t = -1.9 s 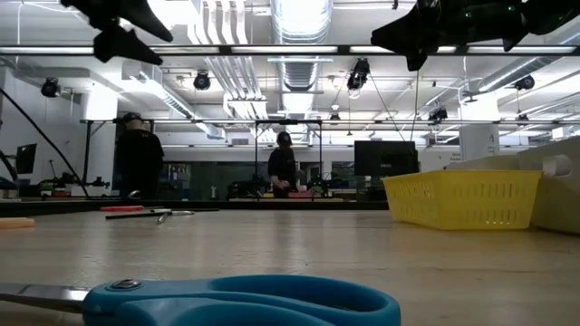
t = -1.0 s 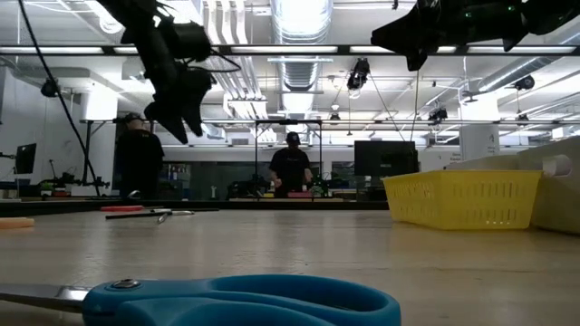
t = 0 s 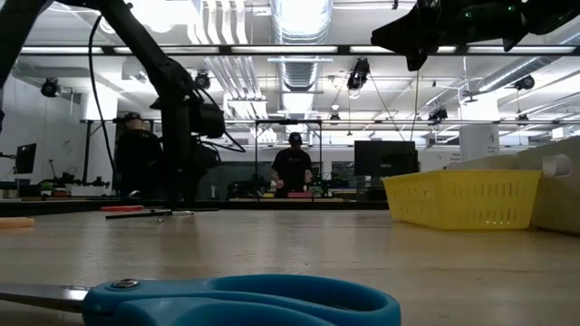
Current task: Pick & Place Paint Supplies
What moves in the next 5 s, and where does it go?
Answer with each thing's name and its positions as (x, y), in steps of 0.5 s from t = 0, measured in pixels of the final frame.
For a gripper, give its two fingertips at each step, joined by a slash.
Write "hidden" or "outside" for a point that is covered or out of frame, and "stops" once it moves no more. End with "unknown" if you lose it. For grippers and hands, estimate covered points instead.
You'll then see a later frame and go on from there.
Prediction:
thin dark paintbrush: (185, 210) (185, 210) (184, 210) (188, 198) (201, 167) (258, 133) (317, 158) (348, 193) (352, 208) (351, 216) (353, 216)
robot's left gripper: (175, 205)/(189, 205) (174, 212)/(185, 213) (182, 213)/(182, 213) (185, 207)/(185, 207) (202, 166)/(202, 166) (263, 127)/(263, 127) (320, 157)/(320, 157) (358, 192)/(358, 192) (351, 214)/(351, 214) (346, 218)/(354, 212) (351, 179)/(355, 175)

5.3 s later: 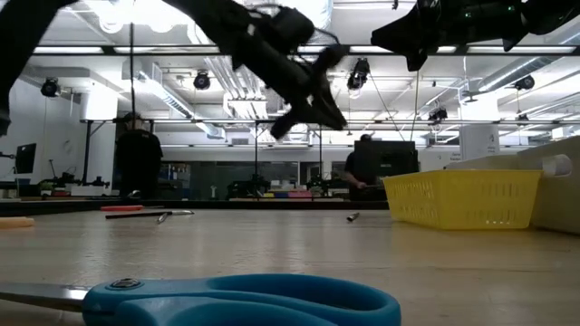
robot's left gripper: (342, 125)/(344, 122) (272, 49)/(273, 46) (192, 23)/(192, 19) (181, 25)/(180, 22) (181, 30)/(180, 27) (177, 58)/(176, 55) (149, 115)/(148, 112) (136, 129)/(135, 127) stops
robot's right gripper: (371, 36)/(370, 41) (371, 36)/(370, 41) (371, 36)/(370, 41) (371, 36)/(370, 41) (371, 36)/(370, 41) (371, 37)/(370, 41) (372, 28)/(371, 35) (371, 66)/(368, 70) (349, 107)/(343, 108) (359, 168)/(351, 168) (359, 199)/(351, 198)

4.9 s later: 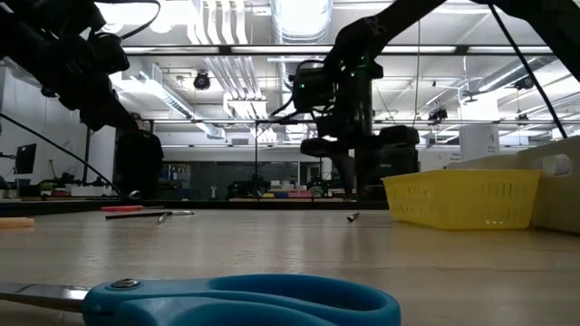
thin dark paintbrush: (353, 216) (353, 216) (352, 211) (352, 185) (352, 159) (408, 130) (501, 98) hidden hidden hidden hidden
robot's right gripper: (358, 195)/(350, 195) (359, 215)/(351, 214) (357, 221)/(349, 220) (353, 221)/(352, 221) (344, 183)/(343, 183) (395, 110)/(395, 110) (505, 99)/(504, 99) (554, 142)/(553, 142) (557, 178)/(557, 178) (559, 182)/(556, 182) (550, 175)/(542, 174)

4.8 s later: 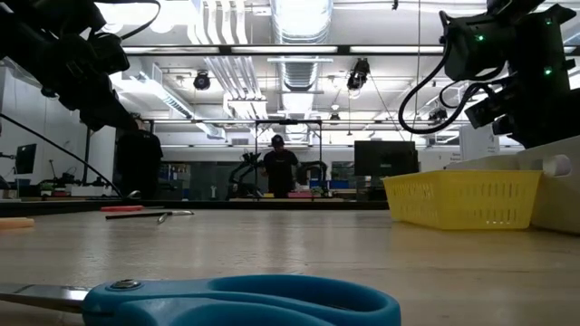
robot's left gripper: (136, 129)/(135, 127) (136, 129)/(135, 127) (136, 129)/(135, 127) (136, 129)/(135, 127) (136, 129)/(135, 127) (136, 129)/(135, 127) (136, 129)/(135, 127) (154, 109)/(153, 107) (179, 47)/(179, 44) (174, 98)/(178, 88) (145, 159)/(158, 151)
robot's right gripper: (561, 183)/(552, 182) (507, 138)/(502, 140) (392, 46)/(391, 52) (344, 43)/(342, 49) (336, 43)/(334, 49) stops

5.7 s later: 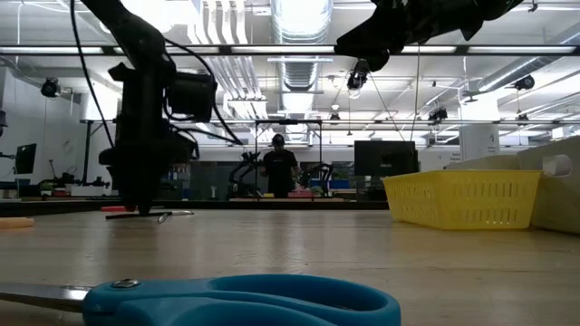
paintbrush with silver ferrule: (150, 215) (155, 215) (156, 213) (188, 180) (242, 139) (295, 172) (319, 194) (322, 207) (324, 216) stops
robot's left gripper: (131, 210)/(142, 212) (137, 219)/(141, 220) (141, 220)/(141, 220) (167, 183)/(167, 183) (231, 142)/(232, 141) (287, 168)/(288, 168) (312, 194)/(313, 193) (315, 219)/(316, 218) (314, 222)/(320, 219) (311, 196)/(318, 192) (307, 96)/(311, 92)

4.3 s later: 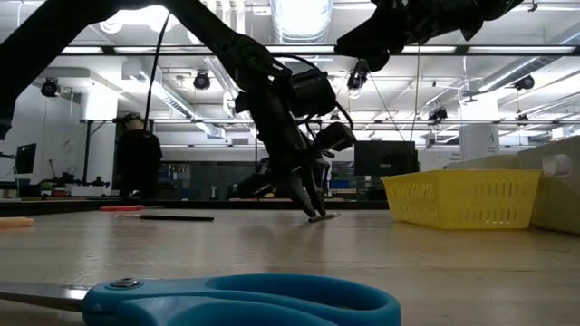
robot's left gripper: (313, 218)/(320, 214) (313, 137)/(318, 133) (277, 59)/(280, 54) (203, 28)/(203, 22) (168, 24)/(166, 18) (168, 37)/(166, 32) (168, 39)/(166, 34) (166, 67)/(164, 62) (166, 70)/(164, 65) (160, 93)/(158, 89) (137, 138)/(135, 135)
robot's right gripper: (337, 44)/(335, 50) (337, 44)/(335, 50) (337, 44)/(335, 50) (337, 44)/(335, 50) (337, 44)/(335, 50) (337, 45)/(335, 51) (337, 45)/(335, 51) (337, 45)/(335, 51) (337, 44)/(335, 50) (337, 41)/(335, 50) (335, 85)/(330, 87)

